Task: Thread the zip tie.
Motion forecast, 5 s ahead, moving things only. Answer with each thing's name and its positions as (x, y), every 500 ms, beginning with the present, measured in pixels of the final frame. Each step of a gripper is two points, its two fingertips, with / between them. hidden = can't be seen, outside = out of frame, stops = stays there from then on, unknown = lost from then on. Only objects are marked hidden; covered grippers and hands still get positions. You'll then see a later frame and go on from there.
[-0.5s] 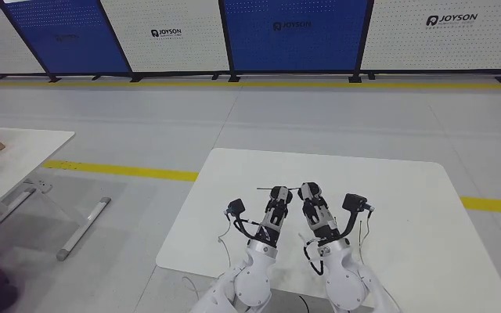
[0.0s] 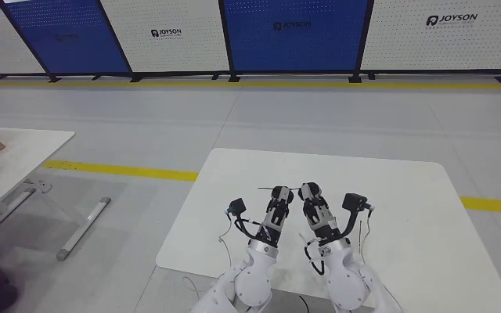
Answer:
robot's left gripper: (286, 184)/(286, 184) (283, 186)/(290, 181) (281, 183)/(284, 181) (283, 183)/(283, 183) (281, 182)/(281, 182) (272, 180)/(272, 180) (275, 179)/(275, 179) (278, 181)/(279, 181) (279, 182)/(279, 182) (283, 184)/(283, 184) (285, 187)/(285, 187)
robot's right gripper: (303, 184)/(303, 184) (305, 183)/(306, 183) (306, 184)/(307, 184) (307, 184)/(308, 184) (307, 183)/(308, 183) (311, 190)/(339, 194) (302, 193)/(335, 192) (295, 194)/(329, 195) (293, 192)/(310, 193) (291, 192)/(305, 192) (291, 193)/(300, 192)

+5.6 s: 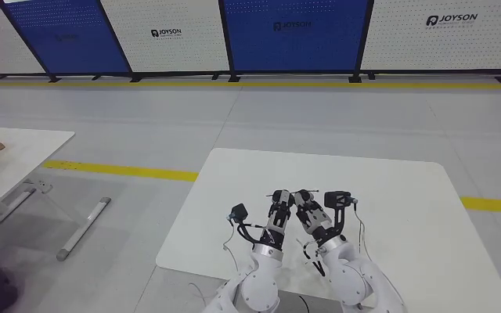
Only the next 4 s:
black zip tie: (283, 194) (283, 194) (284, 194) (284, 194) (286, 193) (286, 191) (280, 190) (274, 190) (267, 189)
black zip tie: (305, 192) (307, 191) (309, 191) (311, 190) (303, 192) (300, 191) (292, 190) (282, 189) (273, 187)
robot's left gripper: (286, 187)/(286, 187) (284, 186)/(284, 186) (285, 187)/(285, 187) (288, 188)/(288, 188) (289, 187)/(289, 187) (290, 185)/(290, 185) (290, 181)/(290, 181) (291, 180)/(291, 180) (272, 180)/(272, 180)
robot's right gripper: (295, 193)/(296, 193) (293, 194)/(294, 194) (292, 194)/(297, 194) (291, 193)/(300, 192) (297, 192)/(297, 192) (294, 195)/(294, 195) (293, 196)/(294, 196) (293, 198)/(293, 198) (317, 185)/(335, 187)

